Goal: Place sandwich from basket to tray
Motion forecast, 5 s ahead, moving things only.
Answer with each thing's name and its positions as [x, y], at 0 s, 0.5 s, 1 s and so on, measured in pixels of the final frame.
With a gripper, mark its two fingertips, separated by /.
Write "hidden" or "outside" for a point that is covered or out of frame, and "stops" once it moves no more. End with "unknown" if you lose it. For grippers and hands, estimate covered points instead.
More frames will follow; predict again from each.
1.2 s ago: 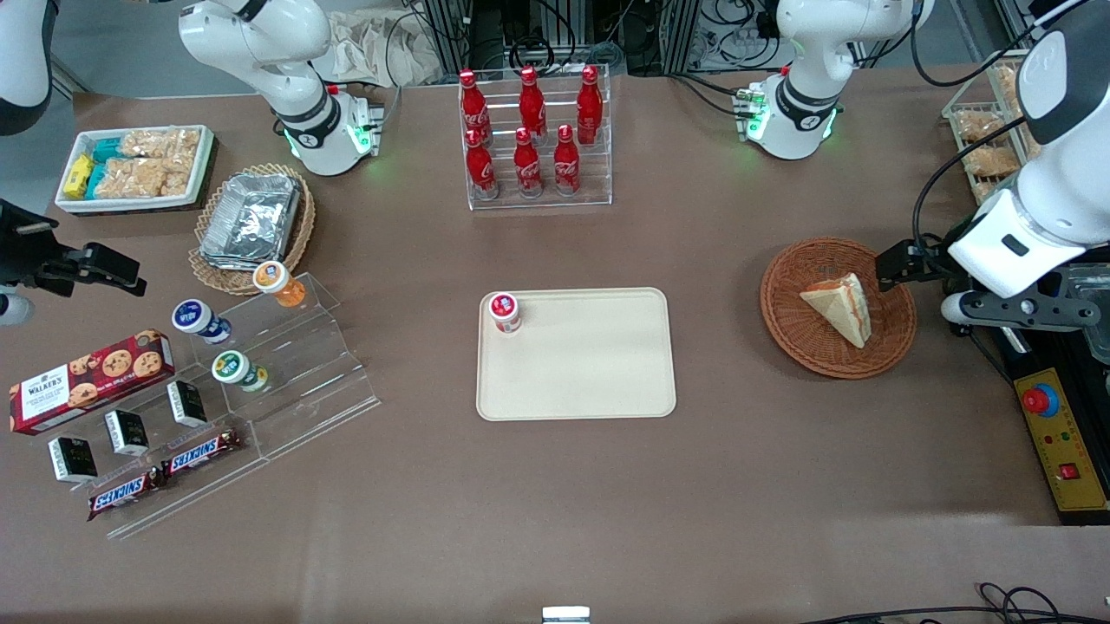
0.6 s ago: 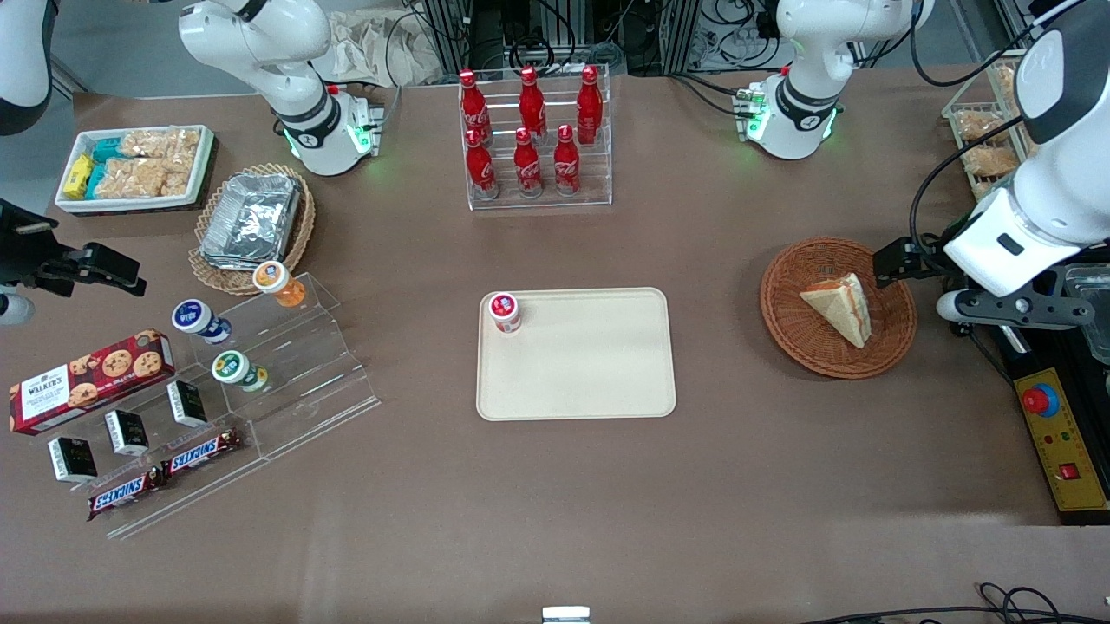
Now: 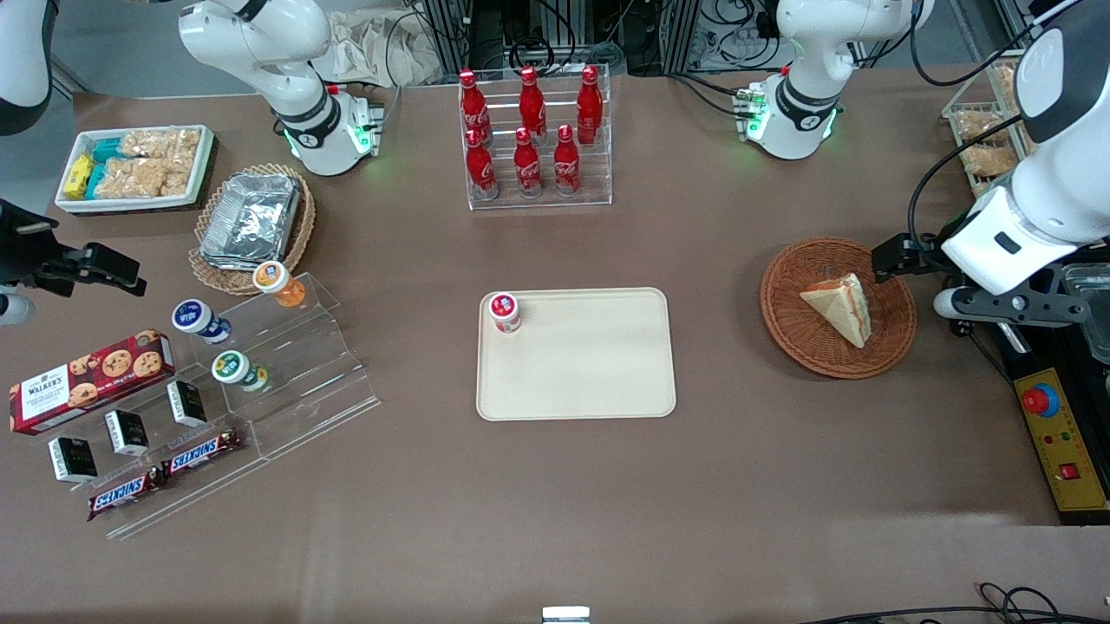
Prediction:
triangular sandwich: [841, 307] [841, 307] [841, 307] [841, 307] [841, 307] [841, 307] [841, 307] [841, 307] [841, 307] [845, 307] [867, 303]
gripper: [879, 278]/[949, 283] [882, 273]/[952, 276] [875, 257]/[942, 251] [847, 268]/[896, 243] [838, 284]/[875, 252] [825, 299]/[854, 264] [823, 305]/[850, 270] [827, 308]/[853, 273] [822, 312]/[848, 277] [841, 306]/[851, 290] [862, 301]/[872, 288]

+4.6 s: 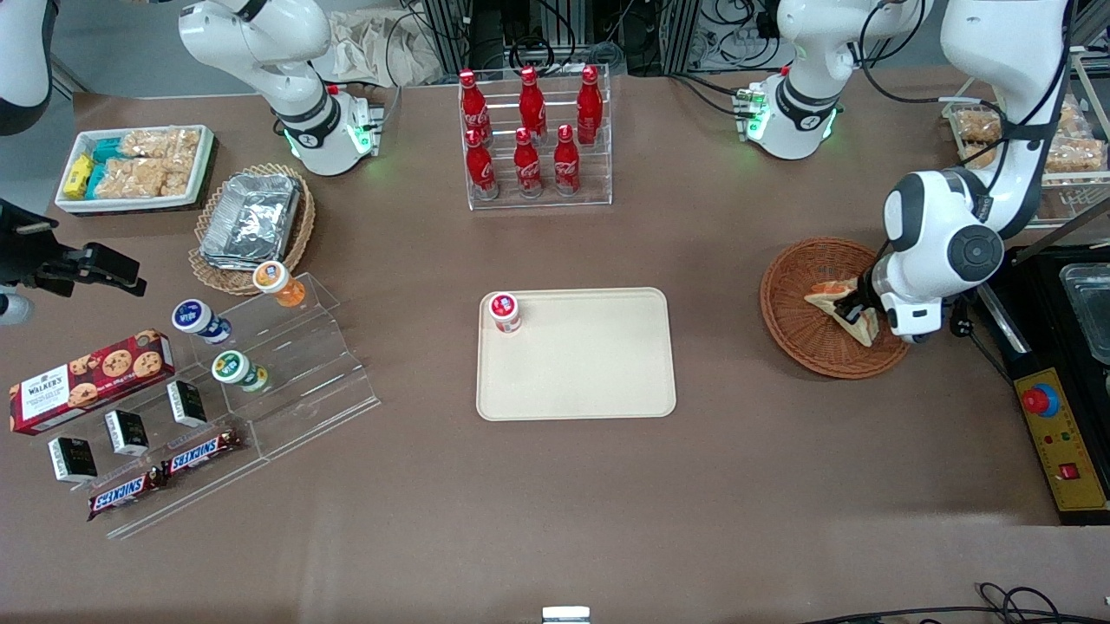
triangular sandwich: [846, 307] [872, 302] [813, 316] [752, 331] [692, 346] [672, 352] [656, 358] stops
gripper: [842, 305]/[851, 292] [868, 299]/[878, 286] [853, 301]/[869, 290] [769, 305]/[787, 299] [679, 321]/[697, 318] [647, 343]/[664, 340] [645, 345]/[663, 342] [634, 350]/[676, 343] [645, 349]/[695, 340] [718, 339]/[777, 334] [833, 325]/[898, 326]

